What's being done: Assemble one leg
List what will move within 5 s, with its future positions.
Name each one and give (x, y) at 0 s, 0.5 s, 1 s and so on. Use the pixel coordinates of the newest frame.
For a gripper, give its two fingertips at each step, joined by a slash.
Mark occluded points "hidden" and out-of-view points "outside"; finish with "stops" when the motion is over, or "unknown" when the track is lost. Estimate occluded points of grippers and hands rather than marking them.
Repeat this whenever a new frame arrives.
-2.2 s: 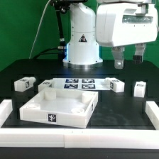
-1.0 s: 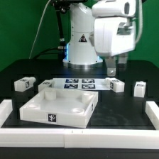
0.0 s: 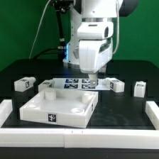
white square tabletop: (60, 107) (60, 107) (60, 107) (60, 107) (59, 107) (58, 107) (66, 109) (82, 112) (94, 114) (112, 116) (119, 117)
gripper: (95, 85)/(101, 79) (83, 87)/(90, 80) (73, 95)/(80, 88) (69, 101)/(77, 92) (72, 98)/(75, 95) (73, 97)/(74, 96) (76, 98)/(76, 97) (91, 100)/(91, 100) (95, 101)/(95, 100) (116, 104)/(115, 103) (118, 106)/(117, 103)

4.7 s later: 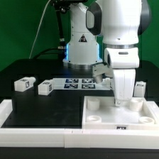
gripper: (118, 105)/(118, 104) (119, 107)/(117, 102) (119, 109)/(116, 100) (116, 91)/(117, 84) (113, 86)/(118, 80) (106, 86)/(125, 82) (120, 83)/(143, 83) (125, 82)/(147, 83) (121, 83)/(143, 83) (126, 79)/(148, 80) (127, 84)/(148, 85)

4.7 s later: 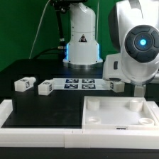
white table leg with tags: (140, 89) (139, 89) (138, 89) (137, 89) (138, 72) (139, 63) (140, 64) (137, 61) (140, 64) (145, 73) (147, 77)
gripper: (126, 82)/(148, 83) (128, 85)/(149, 87) (131, 87)/(144, 88) (133, 87)/(142, 88) (132, 72)/(142, 72) (135, 62)/(145, 62) (132, 63)/(143, 63) (132, 60)/(144, 59) (135, 62)/(146, 61) (140, 75)/(152, 73) (141, 75)/(153, 74)

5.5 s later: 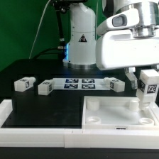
white square tabletop: (119, 117) (119, 117) (119, 117) (119, 117) (116, 116) (114, 116) stops
white table leg with tags: (148, 89) (146, 92) (145, 96) (148, 101) (145, 103) (142, 105) stops
gripper: (140, 87)/(152, 85) (138, 90)/(150, 89) (137, 95)/(149, 94) (140, 99)/(152, 98) (139, 103)/(151, 102) (133, 105)/(145, 104) (127, 106)/(151, 103) (126, 97)/(154, 94) (127, 94)/(155, 91) (129, 95)/(157, 90) (131, 98)/(153, 94)

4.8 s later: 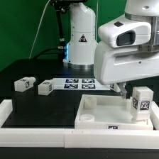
white square tabletop: (113, 116) (113, 116) (114, 116) (120, 117) stops
white table leg with tags: (141, 105) (141, 105) (143, 106) (149, 106) (149, 106) (149, 106) (149, 106) (149, 107) stops
gripper: (129, 98)/(157, 92) (136, 97)/(149, 95) (137, 96)/(151, 97) (145, 95)/(157, 99) (140, 93)/outside (135, 99)/outside (137, 102)/outside (144, 101)/(158, 99) (142, 99)/(155, 102) (140, 98)/(157, 103) (139, 98)/outside

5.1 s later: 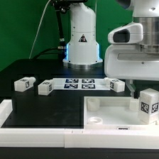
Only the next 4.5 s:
gripper: (138, 99)/outside (138, 103)/outside (145, 102)/(157, 99) (141, 101)/(156, 102) (144, 100)/(155, 104) (137, 99)/outside (135, 103)/outside (137, 104)/outside (143, 101)/(157, 102) (145, 100)/(156, 105)

